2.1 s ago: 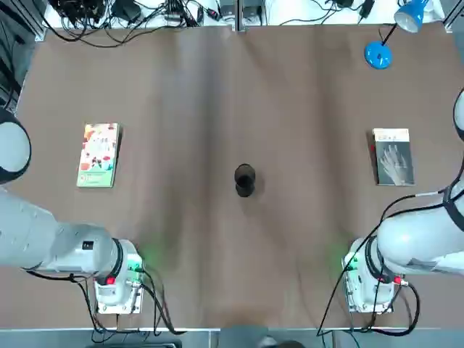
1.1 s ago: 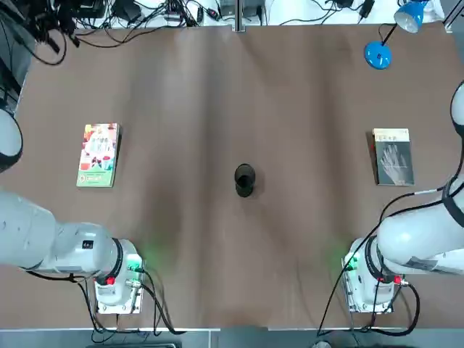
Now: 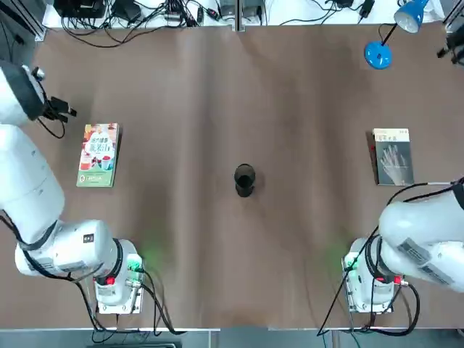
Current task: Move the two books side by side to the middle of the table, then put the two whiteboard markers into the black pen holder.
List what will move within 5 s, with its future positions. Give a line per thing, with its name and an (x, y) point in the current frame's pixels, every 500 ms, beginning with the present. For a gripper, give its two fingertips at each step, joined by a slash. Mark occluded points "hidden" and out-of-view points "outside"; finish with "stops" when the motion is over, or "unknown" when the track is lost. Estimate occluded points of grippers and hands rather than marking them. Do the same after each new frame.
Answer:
colorful pink and green book: (99, 155) (99, 155) (99, 155) (99, 156) (100, 158) (102, 159) (106, 148) (116, 126) (128, 107) (142, 83) (164, 81)
dark book with hand picture: (393, 157) (393, 157) (393, 157) (393, 157) (392, 157) (390, 158) (391, 157) (412, 151) (447, 134) (460, 88) (401, 57)
left gripper: (76, 113)/(67, 120) (85, 121)/(77, 129) (94, 125)/(87, 132) (98, 127)/(92, 133) (100, 128)/(96, 133) (101, 129)/(98, 132) (103, 116)/(100, 119) (110, 92)/(107, 95) (123, 71)/(120, 73) (138, 46)/(135, 49) (160, 44)/(157, 47)
right gripper: (439, 55)/(454, 62) (419, 103)/(422, 109) (407, 121)/(408, 127) (405, 127)/(408, 133) (400, 128)/(402, 132) (392, 131)/(394, 135) (391, 131)/(393, 134) (409, 123)/(411, 125) (438, 114)/(440, 117) outside outside

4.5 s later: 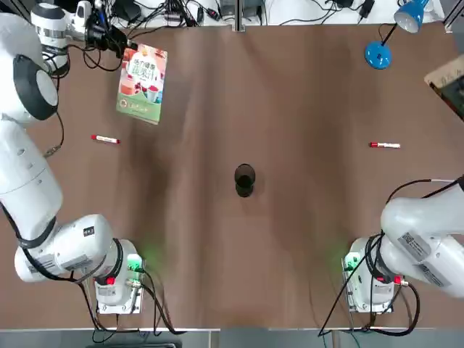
colorful pink and green book: (142, 83) (164, 81) (186, 78) (215, 84) (227, 99) (231, 101) (232, 107) stops
dark book with hand picture: (460, 88) (401, 57) (341, 27) (265, 28) (258, 48) (270, 71) (276, 95) (270, 100) (270, 105) stops
left gripper: (138, 46)/(135, 49) (160, 44)/(157, 47) (183, 42)/(180, 45) (211, 49)/(208, 52) (222, 67)/(219, 70) (224, 72)/(221, 75) (225, 78)/(223, 81) (225, 75)/(218, 87) (207, 63)/(196, 74) (192, 58)/(179, 65) (177, 50)/(162, 54)
right gripper: outside outside outside (276, 0)/(278, 1) (265, 19)/(267, 22) (273, 43)/(275, 47) (276, 66)/(278, 69) (271, 72)/(273, 75) (271, 79)/(273, 82) (272, 80)/(274, 83) (275, 73)/(281, 81)

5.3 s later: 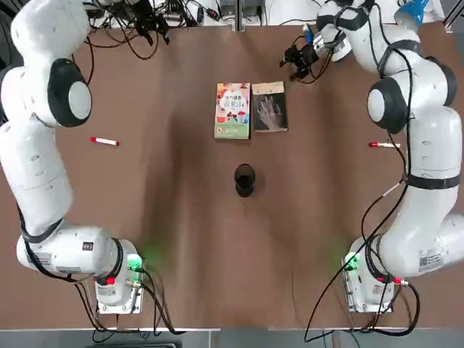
left gripper: (168, 42)/(152, 44) (147, 26)/(130, 25) (134, 20)/(116, 20) outside outside outside (93, 41)/(71, 48) (88, 75)/(66, 90) (88, 106)/(69, 129) (95, 124)/(80, 145) (99, 132)/(86, 149)
right gripper: (280, 65)/(291, 79) (312, 61)/(323, 71) (336, 46)/(349, 48) (346, 63)/(353, 58) (360, 94)/(363, 96) (367, 103)/(370, 91) (371, 109)/(373, 87) (373, 111)/(371, 88) (380, 121)/(375, 99) (384, 140)/(379, 118) (384, 152)/(379, 132)

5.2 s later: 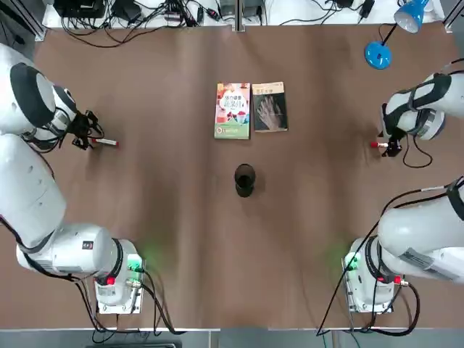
white marker with red cap: (104, 141) (106, 134) (116, 111) (140, 98) (173, 98) (192, 106) (207, 122) (223, 141) (237, 162) (242, 161) (243, 166)
white marker with red cap: (385, 145) (385, 145) (384, 143) (384, 136) (390, 126) (390, 119) (382, 120) (364, 107) (346, 101) (338, 99) (334, 99)
left gripper: (99, 133)/(88, 149) (99, 130)/(95, 135) (110, 106)/(106, 110) (132, 90)/(128, 94) (163, 89)/(159, 92) (183, 92)/(179, 95) (203, 105)/(199, 107) (222, 126)/(218, 126) (239, 148)/(234, 148) (243, 148)/(239, 148) (246, 151)/(240, 151)
right gripper: (384, 155)/(379, 136) (383, 152)/(380, 140) (381, 146)/(379, 140) (381, 138)/(380, 133) (386, 128)/(386, 122) (387, 120)/(388, 114) (380, 120)/(382, 114) (363, 107)/(363, 100) (346, 100)/(344, 93) (339, 98)/(336, 91) (335, 98)/(332, 91)

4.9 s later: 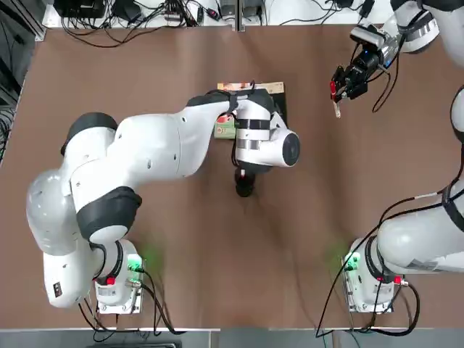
white marker with red cap: (243, 165) (243, 170) (244, 174) stops
white marker with red cap: (335, 99) (329, 98) (320, 98) (298, 106) (263, 121) (250, 142) (247, 157) (246, 162) (246, 167) (243, 176) (242, 183)
left gripper: (245, 152)/(241, 152) (248, 145)/(236, 145) (246, 128)/(227, 128) (218, 71)/(197, 71) (167, 27)/(147, 28) (124, 20)/(105, 21) (99, 23)/(80, 25) (94, 22)/(74, 25) (97, 20)/(77, 22) outside outside
right gripper: (336, 99)/(334, 91) (330, 97)/(327, 91) (322, 98)/(318, 93) (300, 105)/(295, 100) (265, 121)/(260, 115) (251, 142)/(246, 136) (249, 155)/(245, 149) (249, 161)/(244, 154) (247, 165)/(243, 158) (249, 169)/(240, 161) (258, 160)/(243, 148)

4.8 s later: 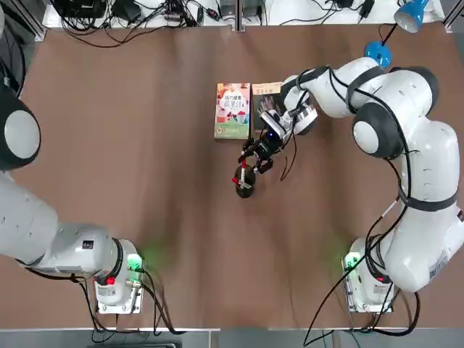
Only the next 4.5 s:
right gripper: (255, 171)/(240, 160) (263, 144)/(248, 131) (274, 116)/(258, 102) (303, 84)/(290, 76) (342, 52)/(335, 50) (379, 27)/(366, 30) (384, 14)/(377, 13) (388, 7)/(385, 2) (389, 6)/(386, 1) outside

